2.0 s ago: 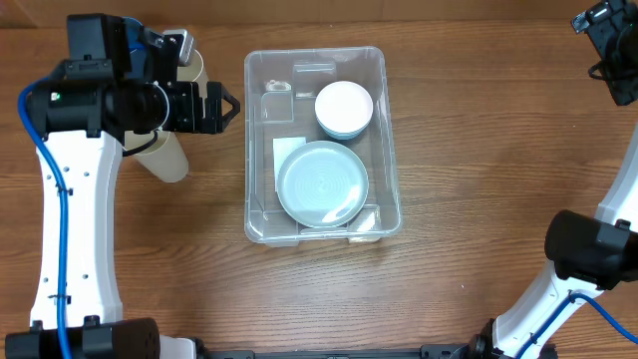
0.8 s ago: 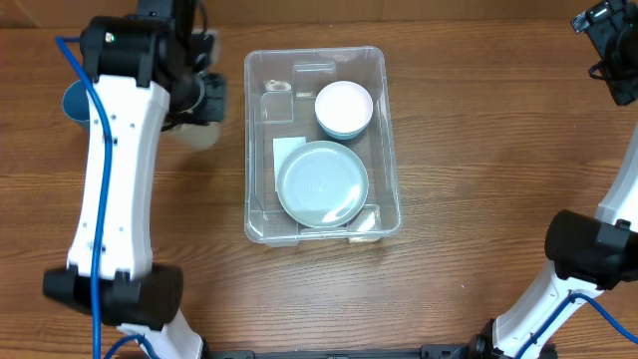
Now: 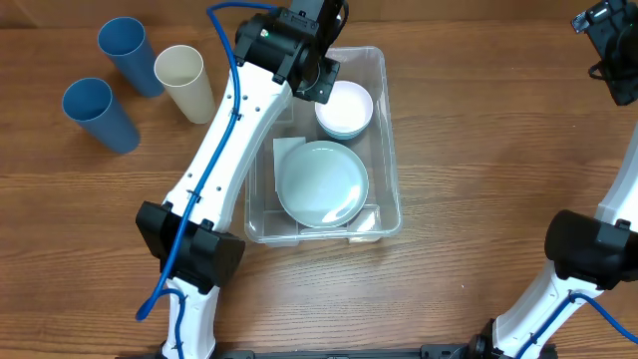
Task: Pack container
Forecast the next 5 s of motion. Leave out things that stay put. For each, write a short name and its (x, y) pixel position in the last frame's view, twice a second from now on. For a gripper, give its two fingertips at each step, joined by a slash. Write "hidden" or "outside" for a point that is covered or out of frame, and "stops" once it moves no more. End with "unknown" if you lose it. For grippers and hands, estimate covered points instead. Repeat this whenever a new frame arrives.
beige cup: (185, 84) (185, 84) (185, 84) (185, 84) (185, 84) (185, 84) (185, 84) (186, 77) (186, 64) hidden (270, 50)
robot's left gripper: (306, 81)/(306, 81) (292, 88)/(292, 88) (291, 85)/(291, 85) (280, 86)/(292, 85) (283, 80)/(284, 80) (264, 69)/(294, 68) (181, 62)/(218, 52) (170, 79)/(198, 72) (189, 82)/(189, 82) (212, 7)/(212, 7) (286, 45)/(286, 45)

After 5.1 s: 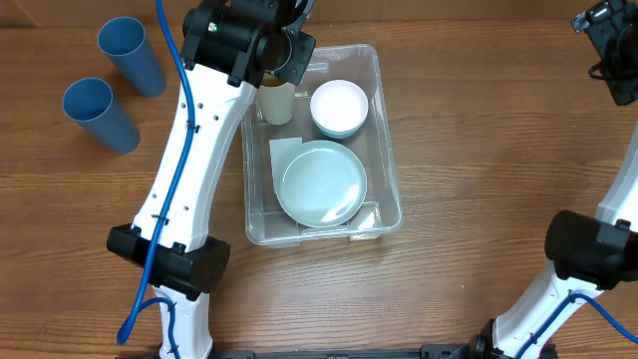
beige cup: (270, 50) (269, 79) (269, 82) (269, 82) (269, 82) (269, 82) (269, 82) (269, 82) (269, 82) (269, 82) hidden
blue cup: (132, 56) (132, 56) (132, 56) (131, 56) (127, 56) (142, 24) (210, 56) (291, 107) (281, 120) (280, 124) (277, 124)
robot's left gripper: (284, 52)/(284, 52) (274, 47)/(292, 53) (129, 51)/(172, 41) (125, 39)/(171, 34) (137, 49)/(144, 48) (160, 28)/(160, 28) (291, 69)/(291, 69) (329, 116)/(330, 117) (305, 119)/(305, 119) (297, 116)/(297, 116) (284, 111)/(295, 114)

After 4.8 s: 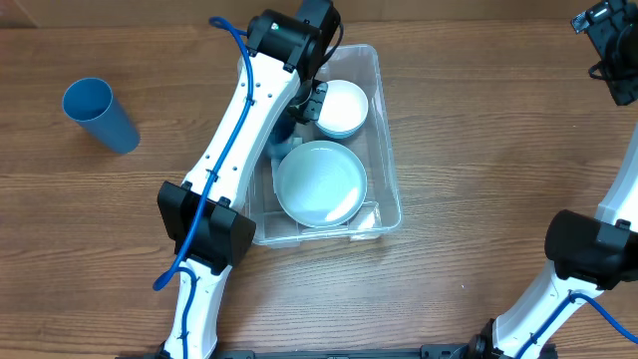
blue cup: (101, 115) (101, 115) (103, 115) (106, 115) (121, 117) (201, 38) (272, 103) (273, 110) (274, 118) stops
robot's left gripper: (284, 112)/(298, 115) (277, 92)/(307, 98) (126, 43)/(202, 35) (68, 76)/(127, 59) (132, 103)/(132, 103) (215, 52)/(215, 52) (288, 105)/(288, 105) (265, 102)/(300, 114) (236, 101)/(302, 110) (147, 153)/(236, 170) (112, 202)/(192, 205)

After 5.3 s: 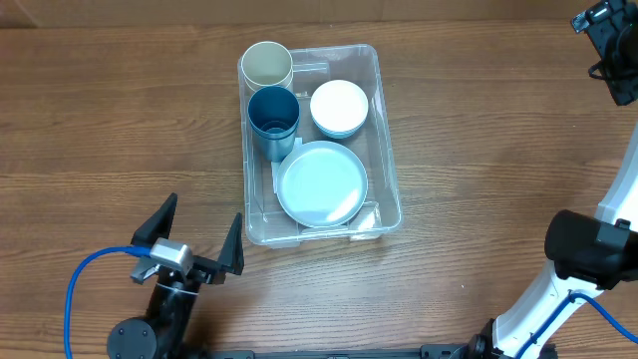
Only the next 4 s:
robot's left gripper: (178, 200)/(239, 216) (175, 212)/(229, 216) stops
robot's right gripper: (583, 33)/(614, 84) (583, 34)/(614, 84) (583, 33)/(614, 84) (473, 25)/(516, 65) (550, 90)/(598, 137) (484, 183)/(528, 185) (470, 193)/(517, 198) (460, 200)/(513, 201) (464, 200)/(518, 202)

